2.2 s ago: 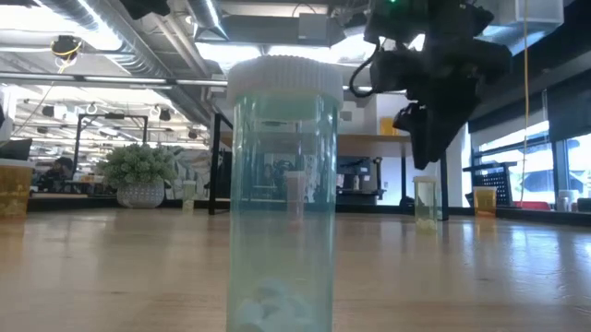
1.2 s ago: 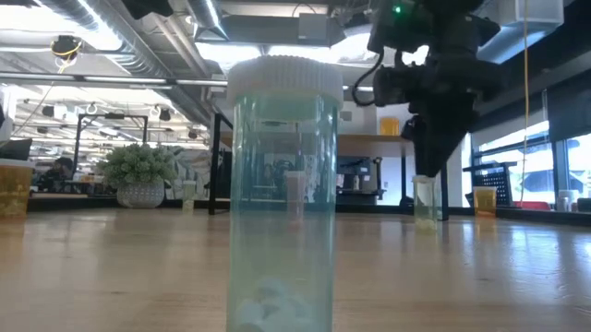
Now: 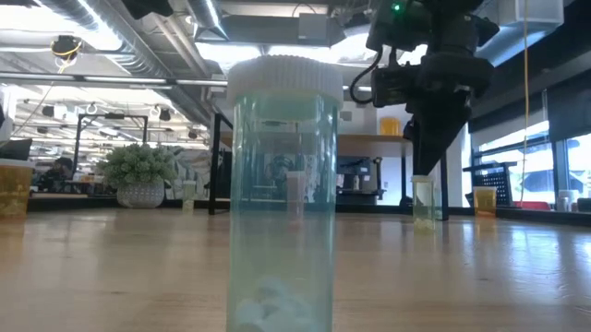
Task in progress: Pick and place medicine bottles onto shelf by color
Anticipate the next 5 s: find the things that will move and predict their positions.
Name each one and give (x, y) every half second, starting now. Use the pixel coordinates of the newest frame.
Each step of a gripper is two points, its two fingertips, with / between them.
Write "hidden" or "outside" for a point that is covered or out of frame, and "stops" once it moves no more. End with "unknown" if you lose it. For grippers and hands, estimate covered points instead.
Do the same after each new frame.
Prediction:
pale yellow pill bottle: (423, 203) (425, 202) (425, 202) (425, 203) (423, 201) (416, 189) (410, 178) (382, 132) (335, 55) (295, 32) hidden
robot's left gripper: (169, 12)/outside (169, 12)/outside (169, 12)/outside (169, 12)/outside (169, 12)/outside (170, 12)/outside (175, 17)/outside (181, 21)/(177, 7) (183, 22)/(180, 9) (189, 17)/(186, 3) (189, 17)/(187, 3)
robot's right gripper: (422, 176)/(418, 183) (428, 176)/(419, 182) (423, 178)/(416, 182) (419, 196)/(412, 198) (423, 197)/(417, 199) (422, 197)/(417, 199) (416, 191)/(411, 193) (385, 127)/(382, 133) (327, 35)/(329, 45) (285, 20)/(288, 28) (269, 70)/(273, 74)

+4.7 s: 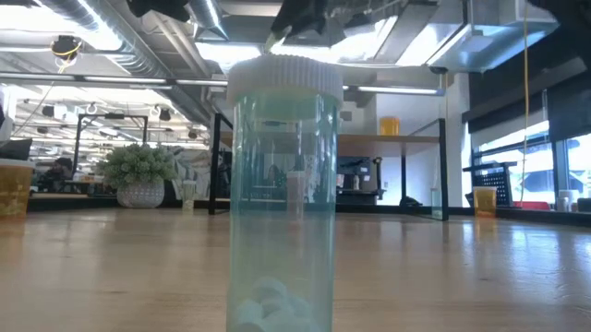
pale yellow pill bottle: (279, 34) hidden (280, 106) (271, 111) (264, 116) stops
robot's left gripper: (189, 18)/(186, 3) (189, 17)/(187, 3) (189, 18)/(187, 3) (189, 18)/(187, 3) (189, 18)/(188, 3) (189, 18)/(188, 3) (195, 22)/(196, 11) (196, 22)/(198, 13) (196, 22)/(198, 13) (196, 22)/(198, 13) (204, 45)/(210, 38)
robot's right gripper: (273, 34)/(276, 40) (286, 95)/(290, 99) (294, 105)/(298, 108) (270, 95)/(275, 99) (262, 112)/(267, 115) (263, 113)/(268, 116) (264, 113)/(269, 116) (263, 112)/(268, 115) (261, 110)/(269, 115) (269, 93)/(276, 98) (291, 22)/(296, 33)

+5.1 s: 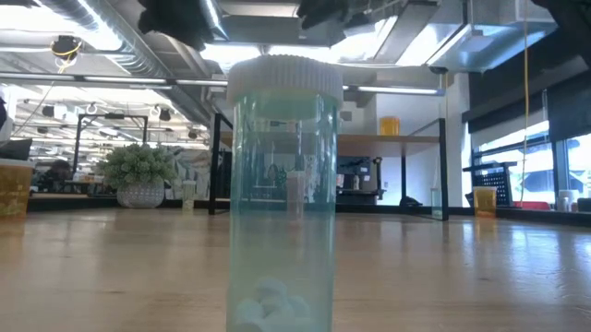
robot's left gripper: (208, 48)/(214, 41) (217, 42)/(223, 35) (217, 45)/(224, 38) (243, 60)/(248, 53) (260, 100)/(264, 96) (269, 119)/(273, 118) (263, 119)/(268, 120) (258, 119)/(263, 121) (263, 117)/(269, 118) (265, 111)/(271, 113) (259, 114)/(265, 117)
robot's right gripper: (299, 18)/(303, 30) (283, 87)/(285, 91) (280, 110)/(281, 112) (302, 64)/(302, 65) (315, 38)/(315, 40) (319, 41)/(319, 43) stops

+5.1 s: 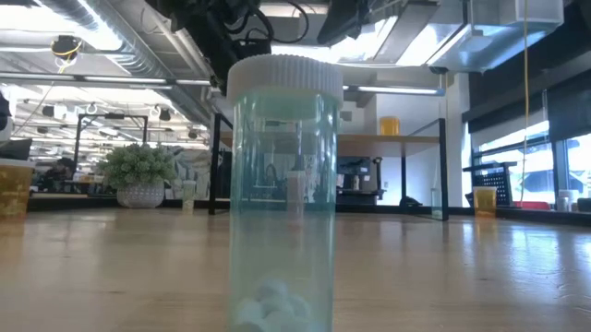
robot's left gripper: (257, 114)/(263, 117) (270, 107)/(275, 109) (277, 72)/(283, 72) (252, 53)/(259, 52) (239, 60)/(246, 58) stops
robot's right gripper: (319, 41)/(319, 44) (319, 41)/(319, 44) (319, 41)/(319, 44) (297, 62)/(297, 64) (271, 115)/(273, 116) (267, 120)/(268, 121) (263, 130)/(265, 130) (260, 135)/(262, 136) (255, 129)/(257, 130) (250, 124)/(252, 125) (258, 115)/(260, 116)

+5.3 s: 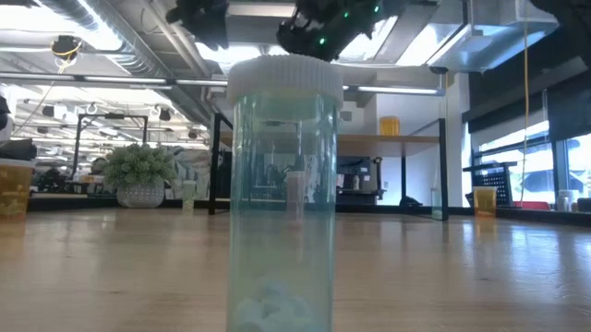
robot's left gripper: (220, 50)/(227, 47) (202, 48)/(210, 44) (204, 29)/(212, 21) (194, 0)/outside outside stops
robot's right gripper: (270, 95)/(271, 96) (312, 34)/(311, 36) (365, 10)/(362, 13) outside (386, 3)/(384, 10) (368, 13)/(364, 26) (360, 5)/(350, 29) (347, 8)/(339, 31) outside/(318, 20) (321, 20)/(315, 42) (315, 65)/(313, 82)

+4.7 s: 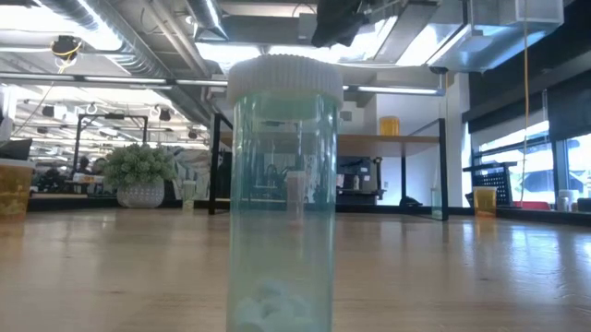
robot's right gripper: (321, 23)/(316, 45) (313, 101)/(309, 114) (303, 153)/(300, 160) (302, 155)/(300, 164) stops

